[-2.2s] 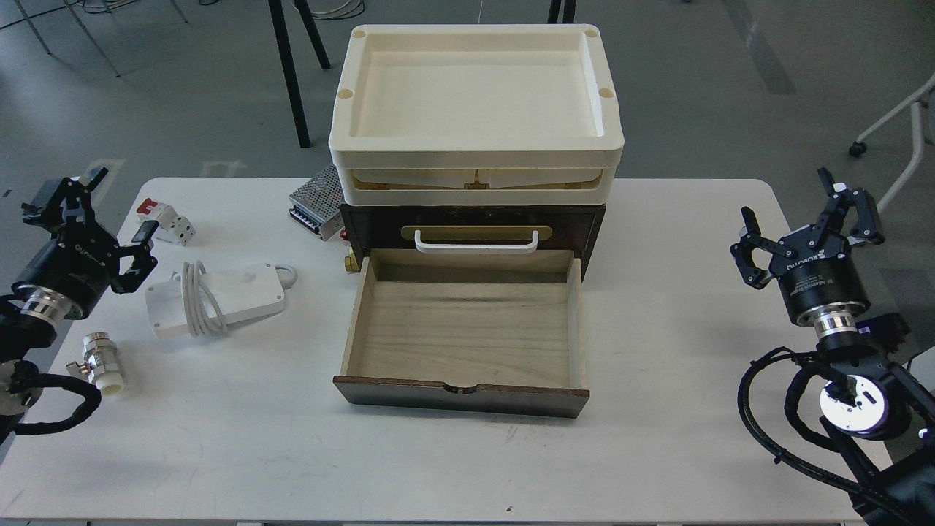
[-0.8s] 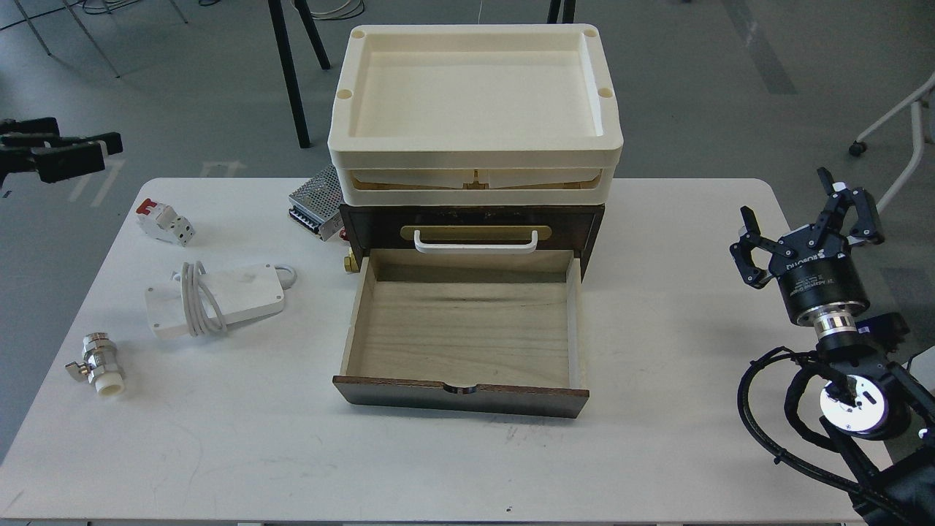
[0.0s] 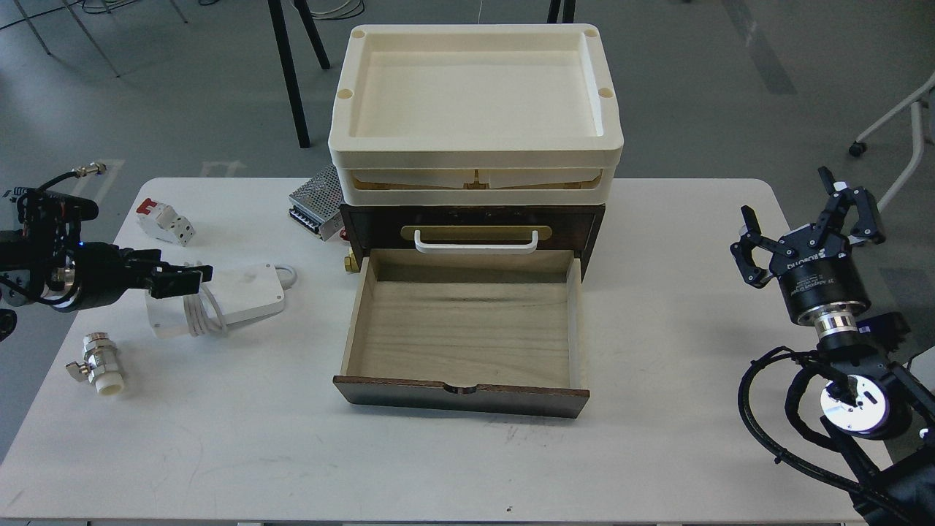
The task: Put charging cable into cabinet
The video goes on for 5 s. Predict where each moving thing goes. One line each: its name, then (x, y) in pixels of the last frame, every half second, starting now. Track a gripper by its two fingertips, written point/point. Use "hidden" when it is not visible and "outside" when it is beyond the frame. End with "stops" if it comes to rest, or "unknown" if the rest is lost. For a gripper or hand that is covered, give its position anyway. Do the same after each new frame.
white power strip with wrapped cable: (216, 300) (216, 300) (215, 300) (172, 272) (117, 231) (12, 110) hidden hidden (467, 111) (473, 219) (475, 287)
robot's left gripper: (200, 284)/(149, 270) (217, 308)/(168, 297) (203, 306)/(189, 302) (191, 307)/(191, 306) (97, 245)/(97, 245) outside outside outside (423, 97)/(422, 97) (442, 232)/(441, 231) (451, 295)/(450, 294)

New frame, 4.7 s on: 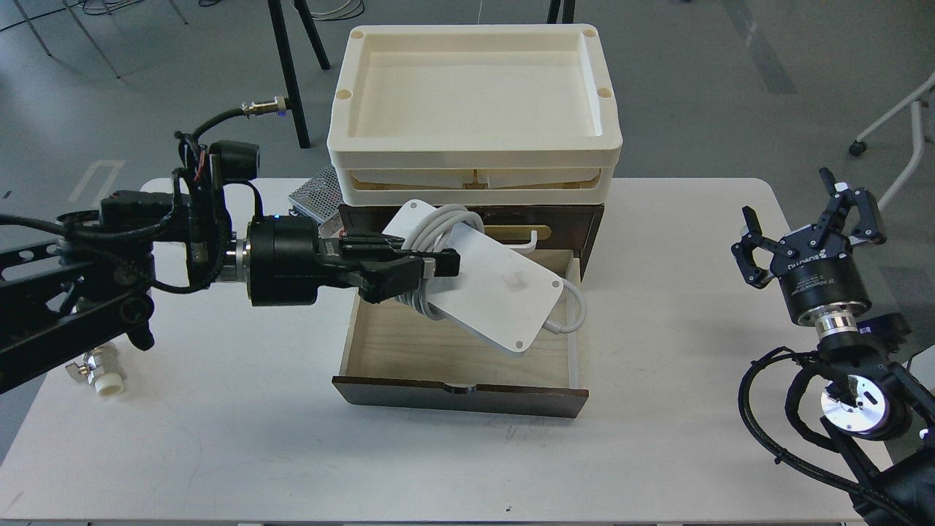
white power strip with wrapped cable: (475, 275) (475, 299) (470, 314) (460, 316) (463, 332) (451, 326) (444, 325) (443, 324) (438, 324) stops
robot's left gripper: (447, 269)/(446, 268) (450, 301)/(449, 301) (451, 317)/(449, 316) (445, 319)/(444, 319) (454, 336)/(437, 332) (469, 330)/(437, 324) (465, 335)/(432, 324) (464, 345)/(431, 323) (458, 339)/(425, 318) (453, 354)/(421, 325) (433, 340)/(400, 310)

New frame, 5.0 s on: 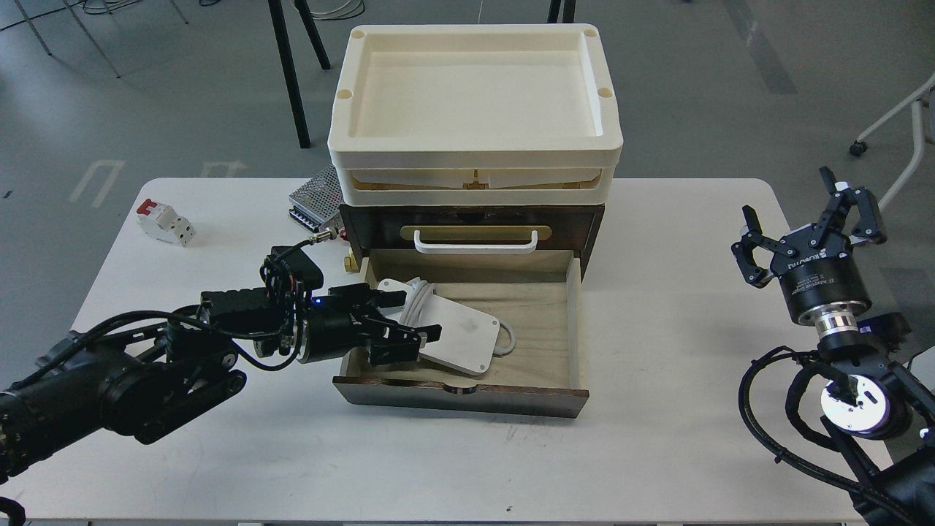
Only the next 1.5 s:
robot's left gripper: (432, 339)/(399, 309) (373, 292)/(338, 264) (248, 223)/(215, 240) (144, 203)/(160, 254)

